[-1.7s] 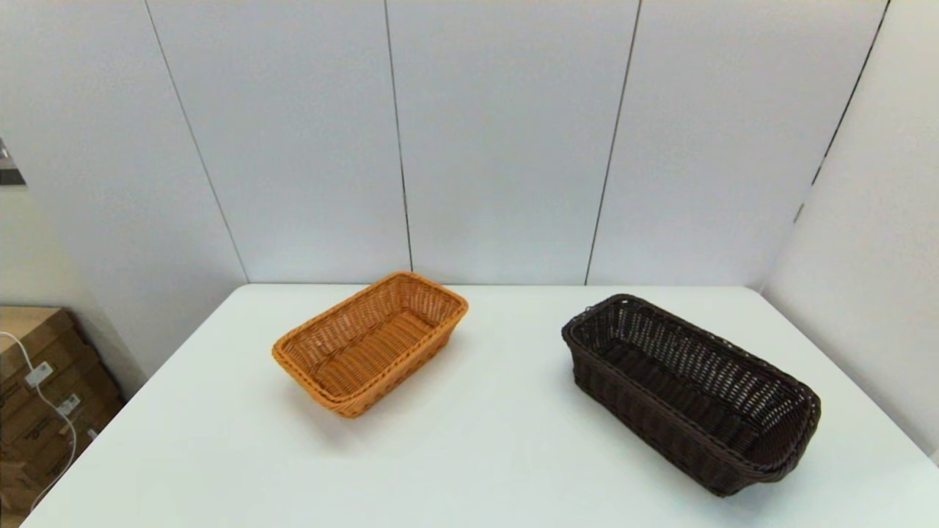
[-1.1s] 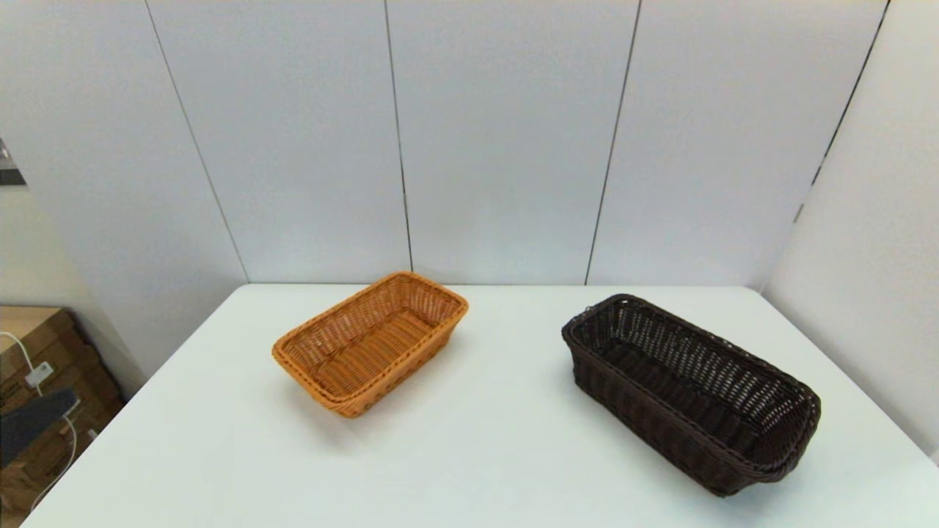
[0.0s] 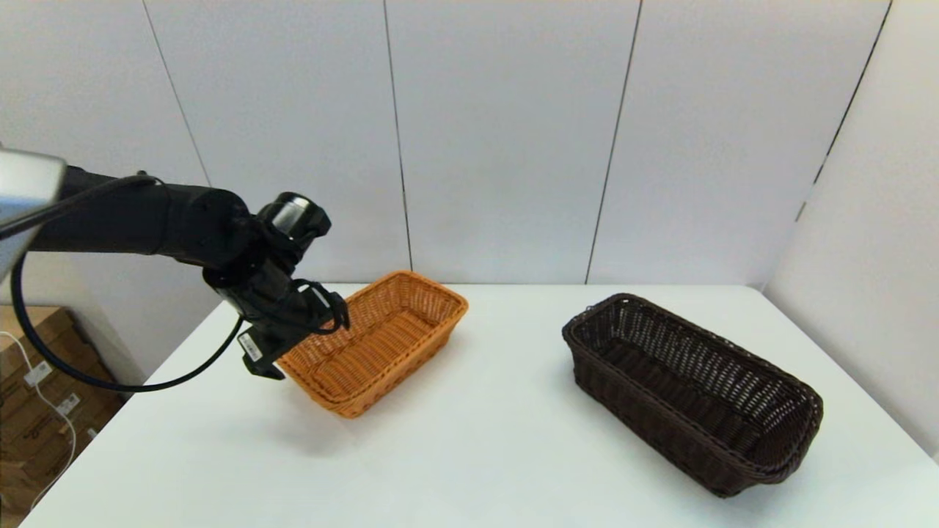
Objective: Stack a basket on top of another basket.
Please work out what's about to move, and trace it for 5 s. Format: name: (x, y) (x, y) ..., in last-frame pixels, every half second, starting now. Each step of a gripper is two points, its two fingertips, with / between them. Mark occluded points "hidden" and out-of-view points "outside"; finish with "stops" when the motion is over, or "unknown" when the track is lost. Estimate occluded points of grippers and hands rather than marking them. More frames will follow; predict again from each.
orange wicker basket: (373, 343) (373, 343) (373, 343) (376, 340) (378, 338) (399, 331) (417, 322) (453, 359) (486, 401) (488, 421) (490, 424)
left gripper: (283, 377)/(348, 329) (288, 400)/(350, 351) (293, 418)/(351, 371) (304, 407)/(340, 374) (315, 396)/(330, 377) (330, 376)/(342, 365) (334, 365)/(345, 357) (357, 387)/(368, 381) (380, 413)/(393, 409) (384, 431)/(401, 425) (373, 433)/(410, 422)

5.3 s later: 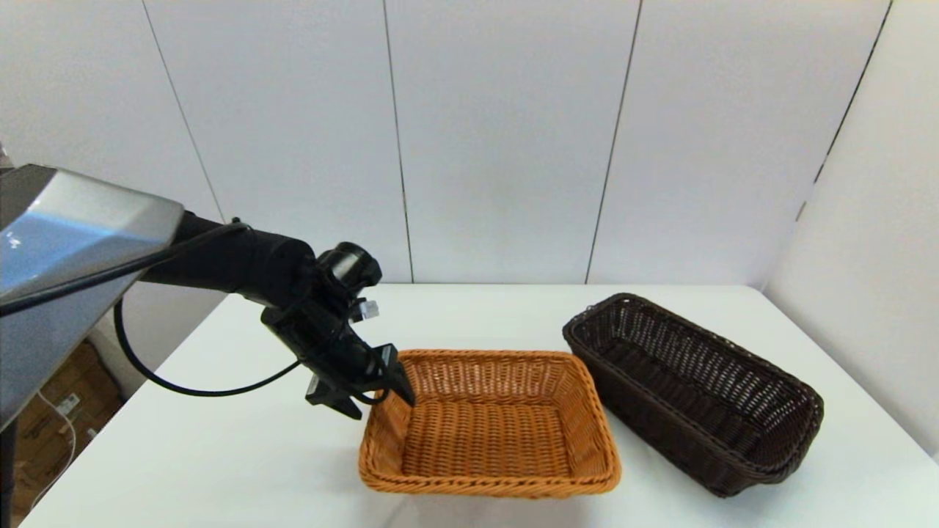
left gripper: (359, 418)/(414, 405) (296, 385)/(362, 366) (175, 452)/(260, 400) (66, 525)/(169, 443) outside outside outside outside outside outside outside

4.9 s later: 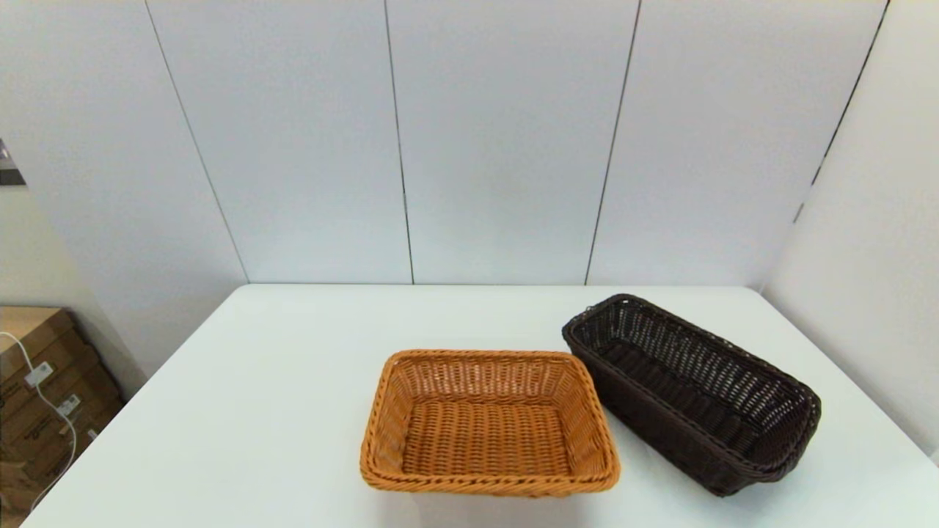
dark brown wicker basket: (690, 393) (690, 393) (690, 393) (690, 393) (690, 393) (690, 393) (690, 393) (694, 391) (716, 373) (734, 352) (721, 359)
right gripper: outside outside (801, 378)/(914, 414) (739, 384)/(841, 443) (734, 403)/(827, 460) (733, 423)/(816, 476) (738, 441)/(799, 482) (758, 448)/(777, 459) (782, 428)/(795, 437) (804, 408)/(817, 417) (797, 404)/(810, 413)

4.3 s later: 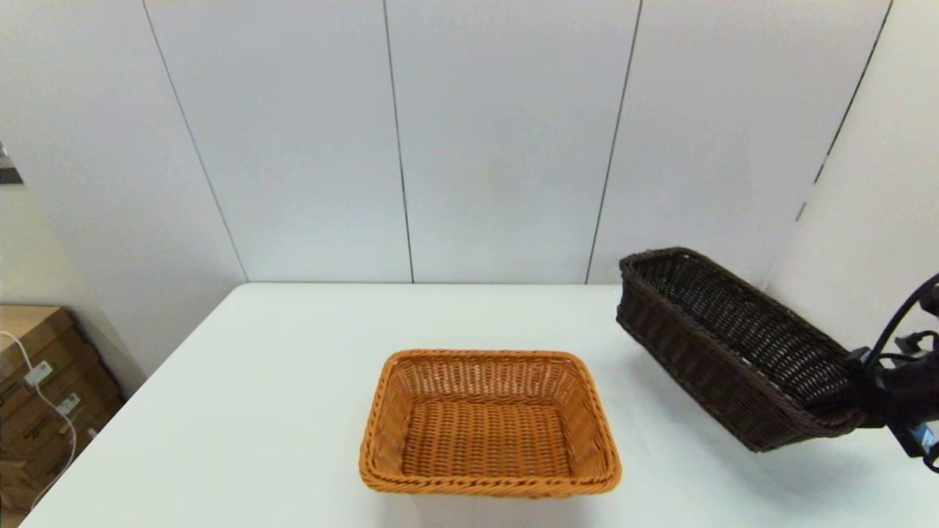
dark brown wicker basket: (738, 349) (725, 357) (713, 364) (683, 370) (618, 371) (553, 372) (514, 383) (489, 394) (479, 384) (483, 383) (487, 381)
right gripper: (807, 409)/(819, 418) (799, 405)/(812, 414) (792, 402)/(805, 410) (765, 395)/(780, 404) (701, 384)/(715, 392) (637, 373)/(650, 381) (600, 376)/(612, 383) (577, 383)/(589, 388) (568, 375)/(580, 381) stops

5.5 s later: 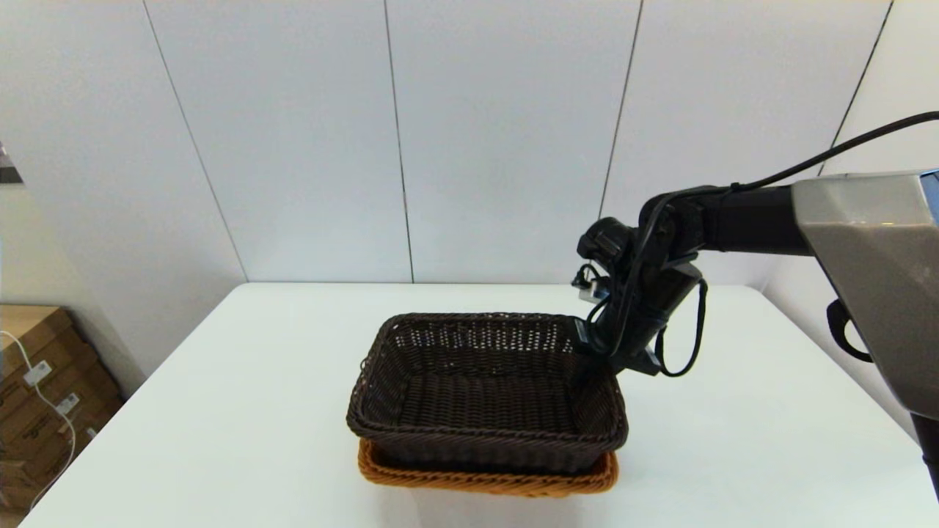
orange wicker basket: (489, 422) (495, 422) (502, 421) stops
dark brown wicker basket: (489, 393) (496, 395) (503, 396) stops
right gripper: (571, 389)/(582, 395) (566, 382)/(594, 393) (562, 375)/(605, 391) (560, 367)/(619, 388) (597, 357)/(661, 378) (640, 351)/(709, 372) (753, 389)/(825, 409) outside outside outside outside

